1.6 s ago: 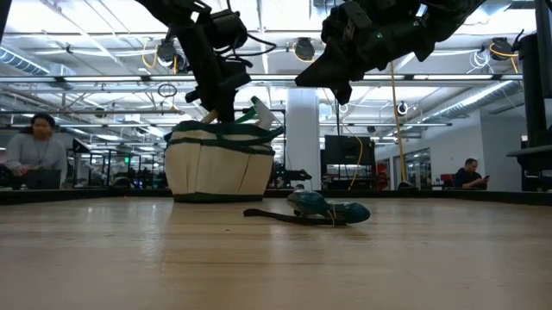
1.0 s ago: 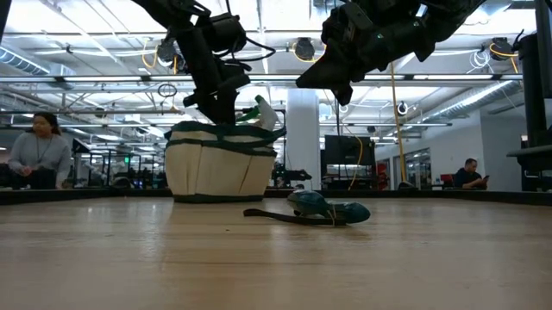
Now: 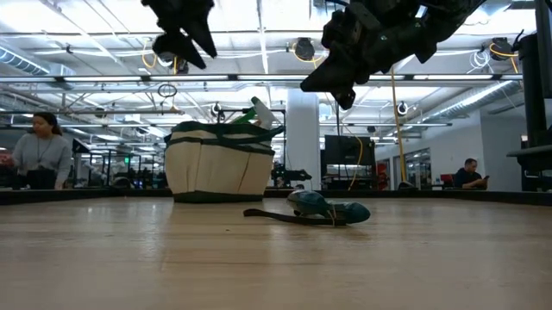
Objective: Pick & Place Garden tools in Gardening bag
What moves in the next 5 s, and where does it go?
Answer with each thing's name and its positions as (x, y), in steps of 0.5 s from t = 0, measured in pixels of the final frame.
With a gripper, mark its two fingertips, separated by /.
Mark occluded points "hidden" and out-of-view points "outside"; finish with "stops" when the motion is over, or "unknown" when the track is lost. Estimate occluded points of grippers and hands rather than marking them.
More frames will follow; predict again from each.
green pruning shears: (317, 209) (317, 209) (317, 209) (317, 209) (317, 209) (317, 209) (317, 209) (314, 210) (307, 188) (301, 166) (293, 102)
robot's left gripper: (206, 70)/(216, 59) (181, 53)/(189, 40) (171, 46)/(180, 29) (166, 35)/(175, 17) (165, 36)/(174, 18) (166, 36)/(174, 18) (165, 35)/(173, 17) (165, 35)/(173, 16) (166, 34)/(174, 15) (168, 32)/(175, 13) (180, 21)/(185, 3)
robot's right gripper: (301, 88)/(301, 88) (320, 67)/(320, 67) (346, 75)/(346, 75) (338, 110)/(338, 110) (334, 161)/(334, 161) (347, 195)/(332, 189) (359, 199)/(327, 186) (347, 234)/(320, 223) (337, 232)/(330, 229) (313, 179)/(307, 177) (280, 55)/(276, 57)

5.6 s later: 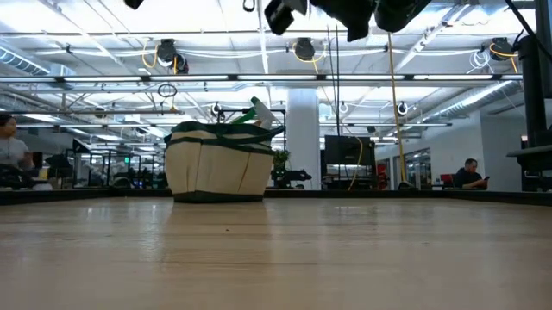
green pruning shears: hidden hidden hidden hidden hidden (236, 46) (228, 54) (218, 63) (210, 74) (210, 90) (209, 107)
robot's left gripper: outside outside outside outside outside (240, 31)/(242, 26) (220, 43)/(223, 40) (214, 40)/(217, 39) (214, 68)/(217, 67) (215, 92)/(218, 92) (213, 109)/(215, 108)
robot's right gripper: outside outside outside outside outside outside (298, 43)/(295, 50) (316, 78)/(315, 79) (324, 82)/(324, 82) (343, 76)/(343, 76) (354, 83)/(354, 83)

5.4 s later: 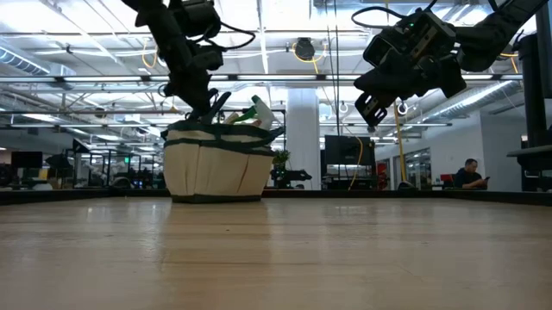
robot's left gripper: (208, 117)/(210, 116) (208, 121)/(212, 119) (206, 112)/(213, 109) (188, 58)/(195, 46) (172, 24)/(177, 7) (175, 38)/(178, 16) (142, 40)/(140, 17) (136, 78)/(133, 57) (134, 87)/(131, 67) (131, 99)/(132, 83) (134, 87)/(132, 67)
robot's right gripper: (354, 83)/(354, 83) (354, 83)/(354, 83) (354, 83)/(354, 83) (357, 68)/(357, 68) (376, 63)/(376, 63) (390, 74)/(390, 74) (411, 86)/(411, 86) (426, 115)/(426, 115) (415, 118)/(415, 118) stops

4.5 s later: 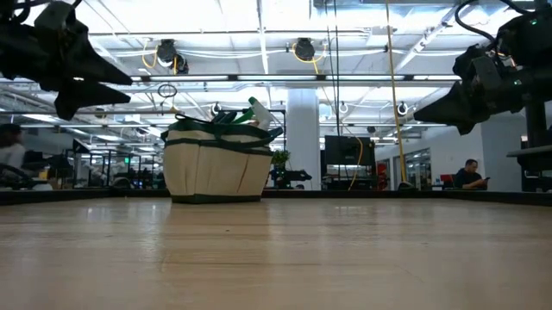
robot's left gripper: (131, 99)/(132, 83) (134, 87)/(132, 67) (130, 51)/(119, 33) (130, 73)/(116, 57) (132, 86)/(119, 73) (132, 99)/(120, 90) stops

